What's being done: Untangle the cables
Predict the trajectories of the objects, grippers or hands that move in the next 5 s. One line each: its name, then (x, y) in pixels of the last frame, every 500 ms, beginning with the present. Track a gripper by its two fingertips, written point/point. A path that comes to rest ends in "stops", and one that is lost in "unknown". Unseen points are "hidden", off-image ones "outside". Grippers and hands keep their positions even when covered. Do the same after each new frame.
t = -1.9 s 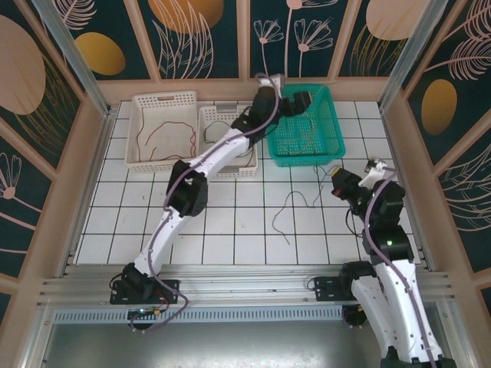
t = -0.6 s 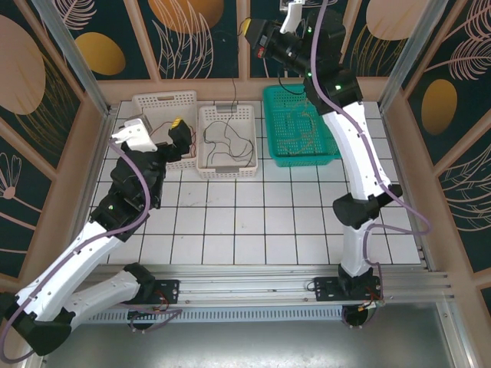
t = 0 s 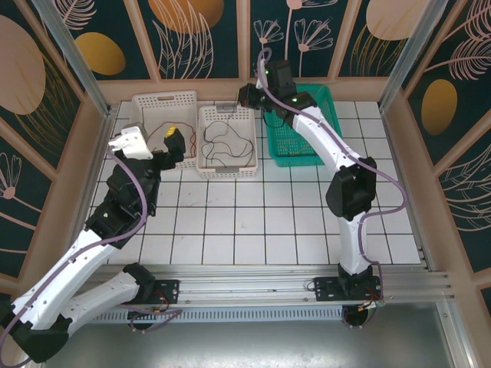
black cable: (225, 139) (228, 146) (228, 148) stops
robot's left gripper: (137, 135)/(171, 127) (140, 140)/(174, 134) (142, 140)/(176, 135) (146, 140)/(180, 135) (150, 140)/(184, 137) (156, 140)/(190, 139) (159, 141)/(192, 140) (161, 141)/(194, 141) (164, 142)/(197, 143) (166, 142)/(199, 144) (168, 143)/(201, 145)
robot's right gripper: (239, 95)/(239, 95) (236, 121)/(237, 121) (233, 123)/(245, 124) (306, 71)/(320, 77) (298, 95)/(310, 101) (298, 110)/(309, 114) (302, 118)/(313, 122) (304, 118)/(308, 119) (302, 119)/(308, 122) (303, 101)/(314, 105) (299, 112)/(308, 115)

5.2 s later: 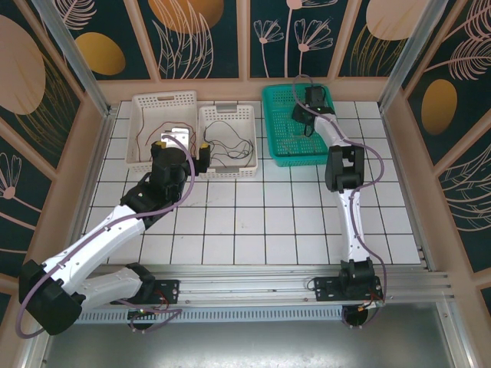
yellow cable: (308, 124) (298, 125) (296, 125) (295, 124) (296, 123) (296, 123) (296, 123) (294, 119) (294, 113) (298, 111) (304, 107)
robot's right gripper: (297, 114)/(304, 116) (286, 119)/(292, 121) (284, 120)/(291, 121) (285, 118)/(291, 118) (285, 118)/(290, 118) (287, 120)/(293, 120) (289, 120)/(289, 120) (290, 117)/(290, 117) (291, 104)/(291, 104) (290, 96)/(290, 96) (290, 93)/(290, 93)

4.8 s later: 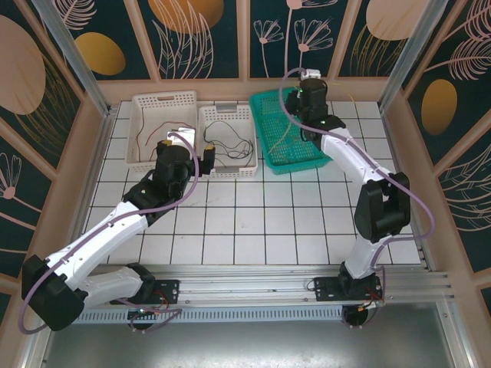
yellow cable: (302, 110) (307, 103) (312, 96) (299, 103) (290, 113) (285, 107) (284, 106) (294, 126) (298, 131) (295, 129) (291, 128)
robot's right gripper: (297, 94)/(297, 94) (302, 94)/(302, 94) (307, 93)/(307, 93) (300, 96)/(300, 96) (285, 109)/(285, 109) (284, 104)/(284, 104) (274, 97)/(274, 97) (279, 126)/(279, 126) (294, 126)/(294, 126) (291, 122)/(291, 122) (295, 124)/(295, 124)

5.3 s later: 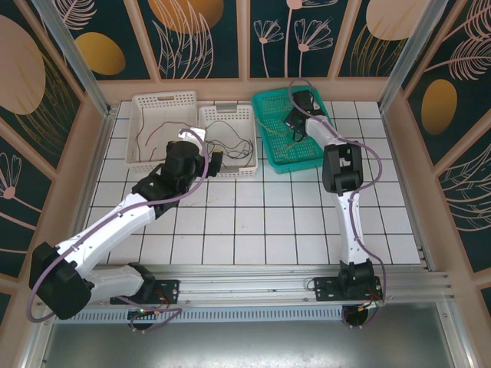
yellow cable: (291, 127) (287, 120) (288, 110) (285, 110) (290, 111) (295, 112) (297, 116) (298, 121) (299, 125) stops
robot's left gripper: (185, 144)/(215, 151) (187, 146)/(217, 153) (188, 147)/(218, 154) (190, 148)/(219, 155) (192, 148)/(221, 157) (193, 149)/(222, 158) stops
robot's right gripper: (296, 124)/(296, 124) (292, 121)/(297, 124) (293, 112)/(301, 116) (290, 109)/(298, 114) (296, 130)/(304, 134) (297, 123)/(306, 127) (296, 93)/(305, 96) (296, 113)/(304, 115) (293, 130)/(298, 131) (293, 124)/(293, 124) (284, 136)/(284, 136)

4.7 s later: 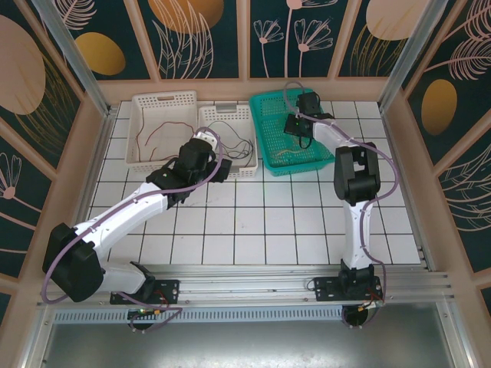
yellow cable: (301, 127) (296, 128) (300, 128) (305, 129) (309, 130) (316, 131) (323, 131) (324, 130) (319, 130) stops
robot's right gripper: (291, 127)/(291, 128) (282, 136)/(286, 137) (281, 128)/(290, 129) (286, 111)/(299, 114) (288, 101)/(303, 103) (320, 115)/(333, 121) (335, 113)/(346, 121) (330, 114)/(330, 114) (289, 115)/(289, 115) (285, 137)/(285, 138) (283, 124)/(291, 126)

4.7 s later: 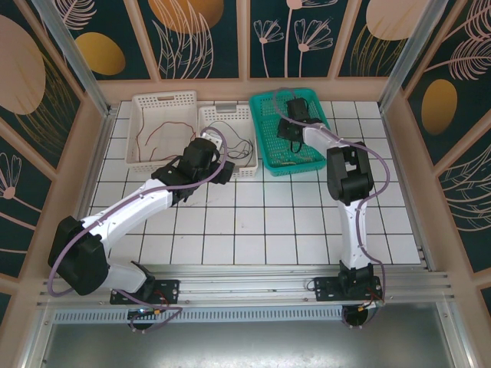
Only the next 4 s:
robot's left gripper: (200, 154)/(227, 164) (200, 154)/(227, 164) (201, 155)/(228, 165) (201, 155)/(228, 165) (199, 154)/(226, 163) (167, 153)/(198, 155) (129, 168)/(158, 161) (117, 176)/(143, 166) (124, 172)/(151, 165)
robot's right gripper: (284, 131)/(286, 132) (283, 120)/(295, 122) (280, 108)/(296, 109) (272, 91)/(290, 92) (299, 102)/(319, 108) (333, 134)/(360, 143) (338, 168)/(364, 176) (337, 164)/(363, 171) (338, 163)/(363, 170)

